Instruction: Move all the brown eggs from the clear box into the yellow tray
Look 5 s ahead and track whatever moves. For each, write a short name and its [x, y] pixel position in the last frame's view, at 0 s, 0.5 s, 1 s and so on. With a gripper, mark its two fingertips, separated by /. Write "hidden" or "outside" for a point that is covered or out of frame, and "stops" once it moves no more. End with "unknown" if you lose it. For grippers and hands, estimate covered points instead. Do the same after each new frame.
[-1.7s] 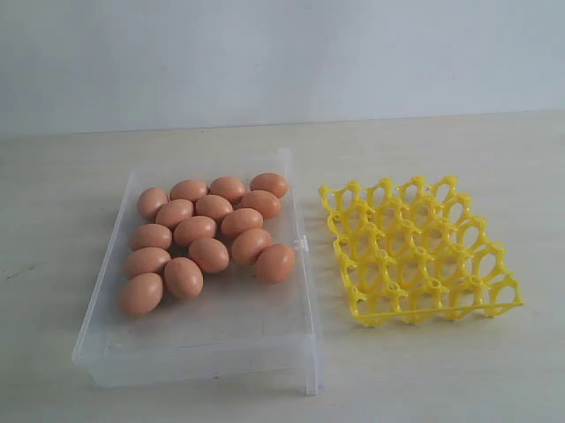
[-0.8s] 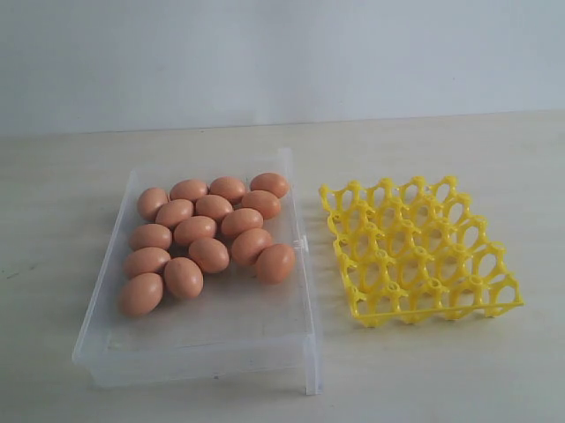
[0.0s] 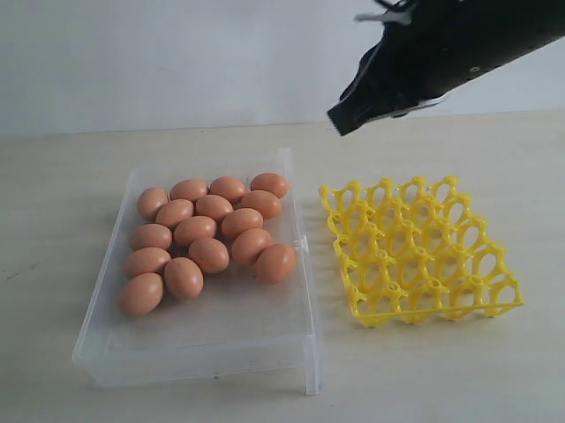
brown egg: [275, 263] [275, 263] [276, 263] [276, 263] hidden hidden hidden hidden [343, 168] [343, 175] [342, 181]
brown egg: [251, 247] [250, 246] [249, 246] [248, 247] [246, 250] [244, 254] stops
robot's right gripper: [345, 106]/[346, 105] [271, 236]/[280, 191] [240, 240]/[241, 205] [247, 269]/[243, 231] [247, 272]/[244, 237] [230, 180]/[242, 146] [333, 122]/[366, 104] [329, 124]/[362, 123] [326, 171]/[355, 167] [325, 185]/[352, 179] [323, 186]/[350, 177]

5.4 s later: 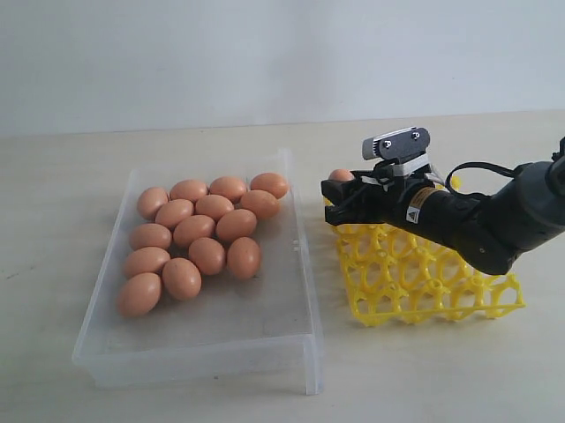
brown egg: [207, 256] [207, 256] [207, 256] [207, 256] [207, 256] [207, 256] [208, 256] [206, 256] [215, 230] [252, 139] hidden
brown egg: [244, 257] [244, 257] [244, 257] [244, 257] [244, 257] [244, 257] [244, 257] [242, 257] [237, 257] [219, 258] [207, 259]
robot's right gripper: [324, 188]/[351, 179] [330, 175]/[365, 163] [328, 79]/[329, 79] [252, 110]/[252, 110] [262, 132]/[264, 130] [185, 241]/[219, 222] [177, 256]/[210, 238] [190, 263]/[221, 243] [184, 247]/[214, 229] [266, 131]/[299, 118] [382, 141]/[419, 136]

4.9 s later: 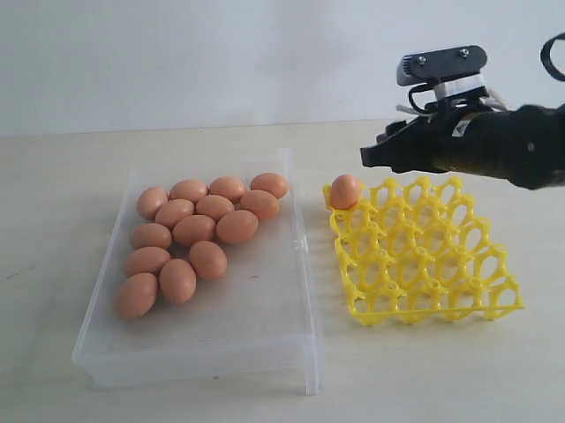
brown egg: hidden [384, 150] [378, 183] [375, 189] stops
brown egg: [207, 259] [207, 259] [207, 259] [207, 259] [207, 259] [207, 259] [207, 259] [208, 260] [213, 257] [208, 164] hidden
robot's right gripper: [378, 146]/[415, 137] [369, 156]/[400, 153] [361, 184]/[390, 179] [370, 157]/[402, 147] [331, 5]/[332, 4] [211, 186]/[245, 170] [172, 242]/[215, 223] [183, 258]/[221, 237] [194, 268]/[223, 250] [177, 193]/[209, 176] [337, 109]/[374, 98]

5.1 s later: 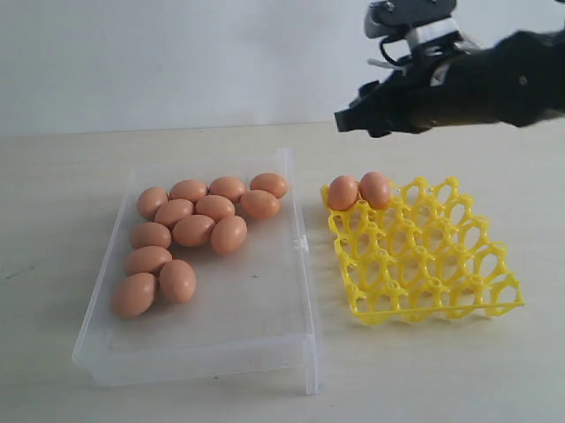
brown egg: hidden [422, 141] [413, 171] [413, 179] [412, 187] stops
robot's right gripper: [356, 115]/[392, 104] [402, 145]/[436, 141] [396, 176]/[428, 170] [396, 184]/[428, 176] [397, 189]/[432, 179] [424, 116]/[468, 105] [321, 56]/[321, 56] [208, 179]/[254, 177] [203, 204]/[250, 217] [201, 211]/[245, 225] [214, 224]/[257, 235]

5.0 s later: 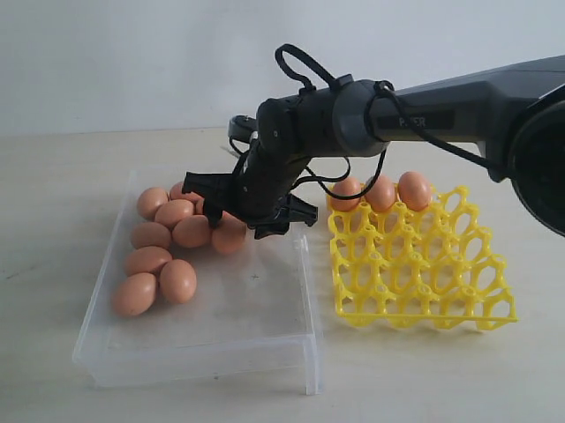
brown egg: [229, 234] hidden hidden [465, 167] [458, 173] [451, 179] [445, 187] stops
robot's right gripper: [214, 224]/[257, 235] [216, 215]/[251, 218] [299, 160]/[334, 155] [452, 156]/[490, 153] [446, 176]/[482, 175] [431, 178]/[464, 175] [428, 188]/[461, 181] [437, 174]/[478, 165] [386, 87]/[387, 86] [239, 180]/[243, 165] [194, 237]/[185, 183]

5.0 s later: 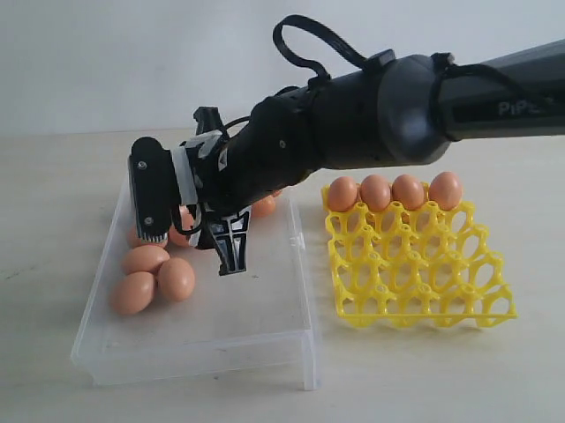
brown egg: [191, 229] hidden hidden [187, 229] [179, 231] [173, 236] [173, 240] hidden hidden hidden hidden
brown egg: [176, 279] [176, 282] [177, 286] [178, 286] [180, 282] [180, 282] [177, 285] [172, 291] stops
brown egg: [132, 293] [132, 293] [133, 293] [134, 293] [130, 306] [123, 317] [119, 320] stops
brown egg: [145, 261] [144, 261] [144, 261] [145, 262] [145, 271] [141, 279] [137, 281] stops
brown egg: [255, 203] [255, 203] [255, 203] [255, 203] [252, 205] [245, 217] [232, 236] [212, 257] [203, 264] stops
brown egg: [147, 235] [147, 235] [147, 235] [147, 235] [141, 240] stops
robot's right gripper: [194, 237]/[185, 183] [169, 250]/[165, 202] [183, 257]/[181, 212] [193, 251]/[192, 209] [182, 242]/[185, 219] [181, 259]/[188, 213] [173, 261]/[181, 214] [166, 273]/[174, 231] [194, 200]/[218, 165] [321, 192]/[351, 162] [338, 204]/[371, 181]

